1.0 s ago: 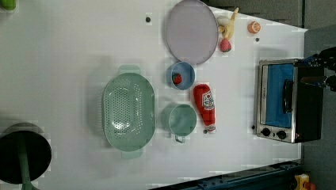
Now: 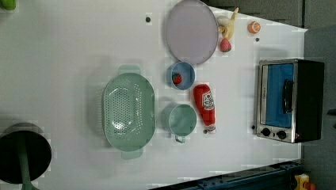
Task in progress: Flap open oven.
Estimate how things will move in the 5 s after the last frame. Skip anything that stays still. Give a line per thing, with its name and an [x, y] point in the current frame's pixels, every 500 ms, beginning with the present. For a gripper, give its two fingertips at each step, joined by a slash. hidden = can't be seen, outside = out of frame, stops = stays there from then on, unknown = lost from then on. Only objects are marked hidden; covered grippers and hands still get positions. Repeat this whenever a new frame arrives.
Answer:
blue oven door with black handle: [279, 96] [279, 96] [279, 96] [279, 96] [279, 96] [279, 96] [279, 96] [278, 96] [276, 96] [268, 95] [257, 95]
robot gripper: [327, 113]/[329, 111] [315, 111]/[318, 108] [304, 108]/[307, 106] [300, 103]/[304, 101] [296, 99]/[299, 97] [289, 98]/[293, 97] [286, 99]/[290, 98] [284, 98]/[287, 97] [278, 97]/[281, 96] [261, 95]/[264, 95] [242, 96]/[246, 95]

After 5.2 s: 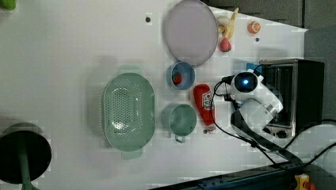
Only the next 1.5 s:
robot gripper: [237, 96]/[240, 96] [235, 94]/[234, 91] [235, 84]/[230, 81] [261, 79]/[266, 68]

